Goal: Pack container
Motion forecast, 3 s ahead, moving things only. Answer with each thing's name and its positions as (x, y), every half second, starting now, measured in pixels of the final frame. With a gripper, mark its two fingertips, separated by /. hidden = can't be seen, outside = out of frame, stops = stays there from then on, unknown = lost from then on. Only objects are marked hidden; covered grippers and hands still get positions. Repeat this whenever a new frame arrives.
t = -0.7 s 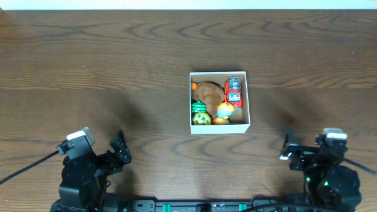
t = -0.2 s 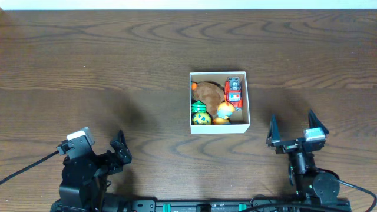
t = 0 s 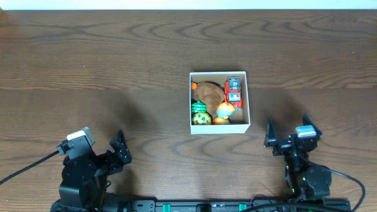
robot's left gripper: (88, 143)/(120, 132) (88, 143)/(120, 132) (88, 143)/(120, 132) (85, 140)/(116, 130) (95, 122)/(125, 116) stops

